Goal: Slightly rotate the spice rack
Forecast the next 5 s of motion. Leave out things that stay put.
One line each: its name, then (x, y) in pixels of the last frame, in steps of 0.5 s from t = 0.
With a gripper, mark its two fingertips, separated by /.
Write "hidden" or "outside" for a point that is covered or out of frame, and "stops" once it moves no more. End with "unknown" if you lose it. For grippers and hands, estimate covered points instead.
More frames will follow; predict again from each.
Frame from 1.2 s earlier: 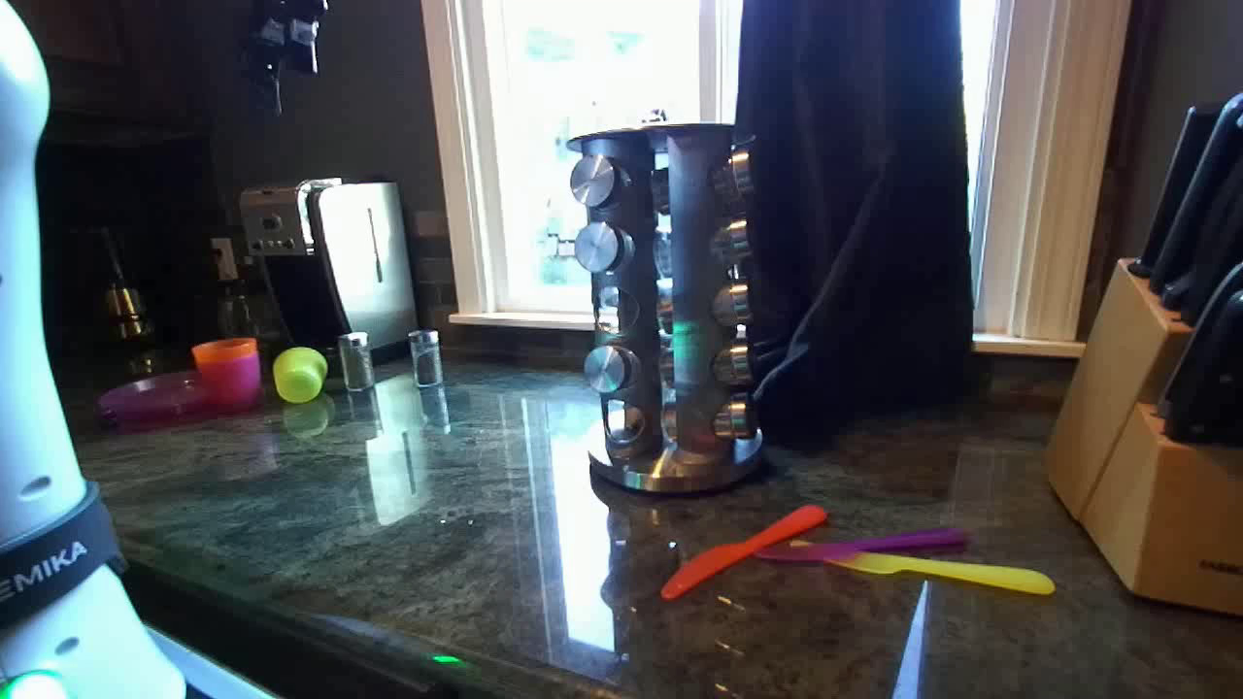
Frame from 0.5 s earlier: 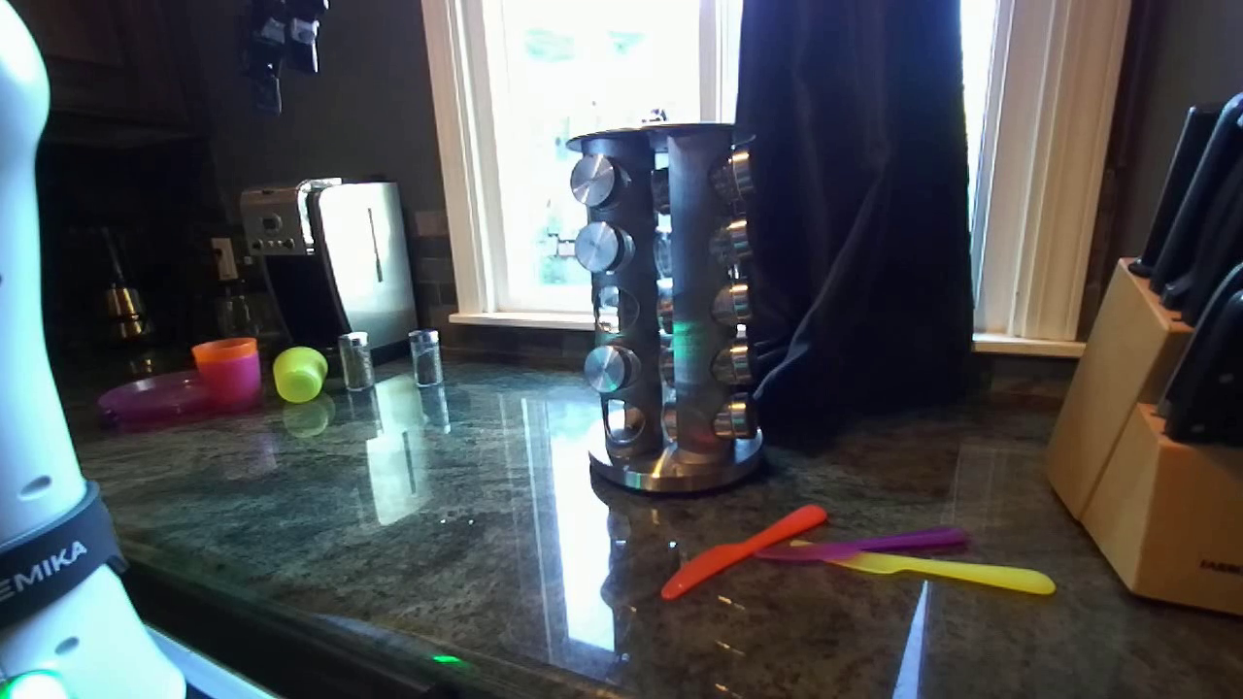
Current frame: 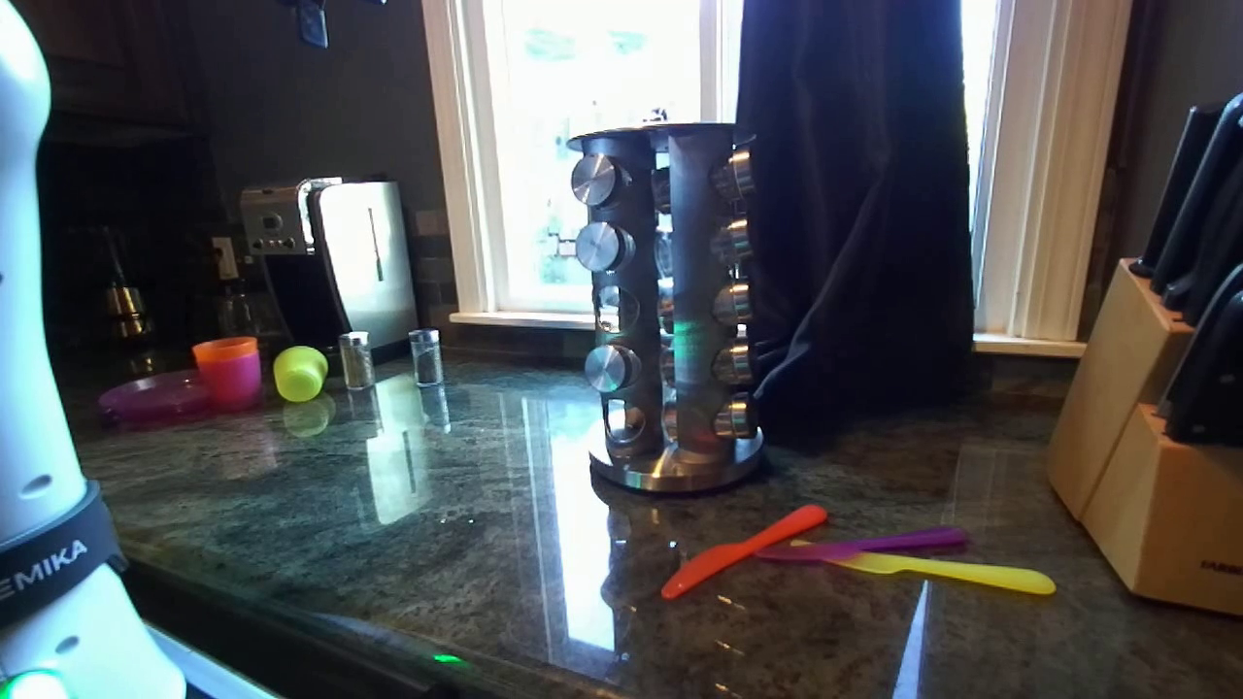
robot gripper: (317, 47)/(369, 6) outside outside (561, 12)/(643, 0) (576, 36)/(660, 22) (592, 62)/(679, 45) (608, 87)/(697, 68) (622, 101)/(685, 89) (636, 115)/(673, 109) (645, 122)/(665, 119) (648, 122)/(662, 118)

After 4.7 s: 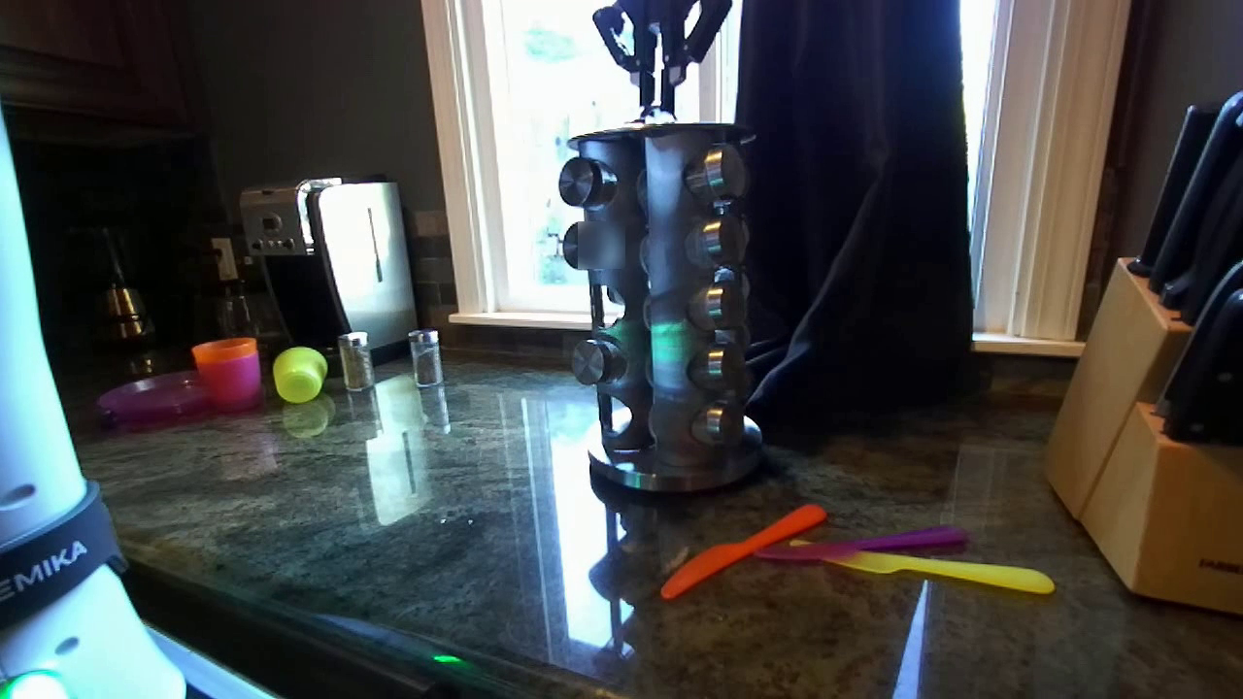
robot gripper: (647, 122)/(664, 118) (649, 122)/(661, 118) (649, 121)/(658, 118) (649, 121)/(655, 117) (649, 120)/(655, 117) (649, 120)/(656, 117) (650, 122)/(656, 117) (644, 115)/(653, 100) (636, 104)/(647, 77) (537, 92)/(566, 58) (483, 94)/(539, 62)

